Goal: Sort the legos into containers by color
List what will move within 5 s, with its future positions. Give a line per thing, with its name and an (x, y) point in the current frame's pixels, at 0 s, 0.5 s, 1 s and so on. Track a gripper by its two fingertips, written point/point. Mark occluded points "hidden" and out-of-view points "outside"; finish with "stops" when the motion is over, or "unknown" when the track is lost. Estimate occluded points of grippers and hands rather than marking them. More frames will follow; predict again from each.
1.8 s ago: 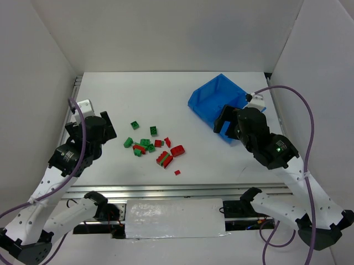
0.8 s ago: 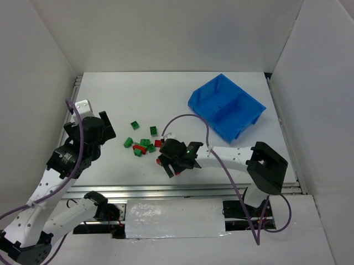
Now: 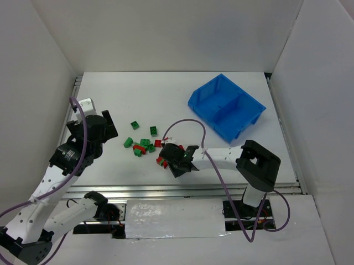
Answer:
large red lego brick: (178, 151) (178, 151) (178, 151) (178, 151) (178, 151) (178, 151) (181, 149) (209, 121) (228, 116) (240, 114) (243, 114)
robot's right gripper: (175, 173)/(179, 171) (203, 124)/(208, 124) (227, 109)/(243, 116) (185, 121)/(204, 121) (176, 139)/(192, 146) (176, 146)/(188, 155) (177, 147)/(183, 152) (203, 118)/(208, 124) (235, 106)/(245, 118) (182, 111)/(197, 113) (161, 142)/(170, 139)

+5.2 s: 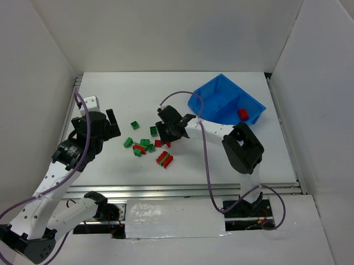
curved red lego piece: (168, 142) (174, 139) hidden hidden (238, 125) (238, 125) (238, 125) (238, 125) (238, 125) hidden (238, 125)
square red lego brick: (158, 144) (158, 144) (158, 144) (158, 144) (158, 144) (158, 144) (158, 144) (158, 144) (169, 135) (191, 117) (233, 110)
robot's right gripper: (162, 142)/(170, 140) (169, 141)/(169, 141) (222, 110)/(222, 110) (220, 105)/(236, 111) (162, 143)/(180, 146) (155, 137)/(170, 138) (153, 142)/(165, 142) (153, 141)/(162, 141) (156, 142)/(162, 142) (195, 110)/(202, 113) (228, 101)/(243, 111)

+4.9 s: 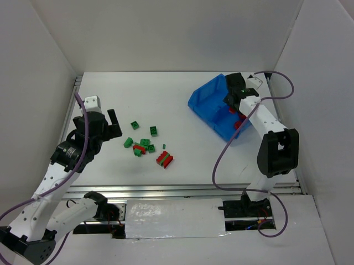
rectangular green lego brick: (154, 131) (154, 131) (155, 131) (157, 129) hidden (220, 101) hidden hidden hidden (220, 101) hidden
square green lego brick: (135, 125) (135, 125) (135, 125) (135, 125) (135, 125) (135, 125) (135, 125) (137, 124) hidden (213, 104) hidden
robot's left gripper: (95, 129)/(117, 124) (96, 129)/(117, 124) (96, 129)/(117, 125) (96, 129)/(117, 124) (105, 125)/(125, 119) (122, 114)/(139, 107) (127, 124)/(140, 119) (133, 127)/(139, 124) (183, 92)/(190, 91) (201, 88)/(215, 87) (168, 74)/(186, 69)
robot's right gripper: (231, 103)/(241, 110) (176, 117)/(195, 119) (147, 128)/(162, 125) (153, 132)/(160, 130) (195, 87)/(201, 89) (201, 81)/(218, 86) (179, 97)/(198, 99) (183, 102)/(201, 103) (209, 93)/(228, 100) (218, 87)/(237, 95) (208, 95)/(226, 100)

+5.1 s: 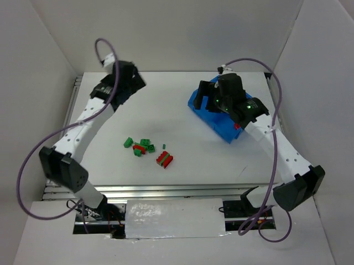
rounded green lego brick: (128, 142) (128, 142) (128, 142) (128, 142) hidden hidden hidden (206, 110) hidden hidden (208, 110)
robot's left gripper: (124, 93)/(141, 83) (113, 143)/(128, 133) (118, 144)/(132, 134) (121, 150)/(132, 142) (122, 146)/(131, 139) (135, 120)/(146, 116) (193, 84)/(204, 85) (201, 90)/(215, 93) (132, 100)/(150, 93) (88, 139)/(107, 128) (89, 142)/(109, 133)
robot's right gripper: (193, 102)/(212, 105) (175, 115)/(194, 115) (174, 118)/(193, 117) (174, 120)/(192, 119) (174, 121)/(192, 120) (188, 107)/(208, 110) (215, 103)/(235, 109) (213, 110)/(232, 115) (186, 120)/(205, 120) (154, 143)/(166, 140) (150, 152)/(161, 148)

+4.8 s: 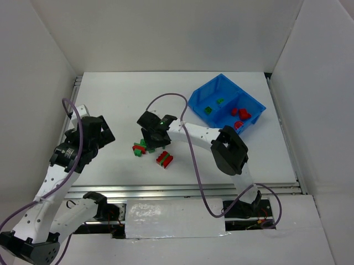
square green lego brick: (151, 149) hidden (151, 149) (153, 147) hidden (200, 103) stops
studded green lego brick: (145, 142) (145, 142) hidden hidden (145, 142) (145, 142) (145, 142) (145, 142) (146, 142) (149, 143) (172, 120)
robot's left gripper: (87, 142)/(107, 133) (91, 141)/(111, 133) (92, 140)/(112, 132) (93, 139)/(113, 132) (93, 139)/(113, 132) (94, 139)/(115, 132) (91, 140)/(111, 132) stops
robot's right gripper: (151, 149)/(162, 146) (150, 154)/(161, 150) (146, 151)/(157, 147) (149, 149)/(155, 147) (163, 126)/(169, 124) (202, 93)/(212, 95) (178, 96)/(195, 97) (138, 136)/(156, 135) (141, 141)/(157, 141) (147, 141)/(156, 141) (159, 121)/(168, 122)

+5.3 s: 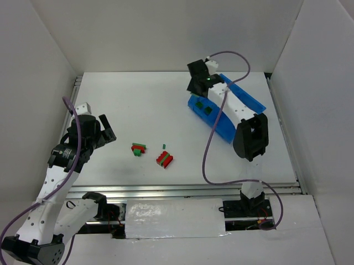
studded green lego brick: (195, 93) (207, 97) (213, 101) stops
green and red lego stack: (138, 149) (138, 149) (138, 149) (138, 149) (138, 149) hidden hidden hidden hidden (149, 134) (149, 136)
robot's left gripper: (91, 139)/(111, 132) (92, 139)/(112, 132) (79, 143)/(98, 131) (82, 142)/(101, 131) (83, 141)/(102, 131) (85, 141)/(104, 131) (121, 135)/(134, 128) (140, 135)/(150, 130) (144, 137)/(153, 133) (149, 135)/(153, 133) (151, 134)/(154, 136)
robot's right gripper: (192, 90)/(201, 93) (199, 81)/(215, 85) (126, 163)/(135, 149) (137, 158)/(145, 144) (134, 155)/(141, 142) (137, 152)/(143, 144) (147, 143)/(155, 135) (145, 142)/(153, 135) (144, 139)/(152, 132) (140, 141)/(154, 130) (159, 145)/(162, 134)

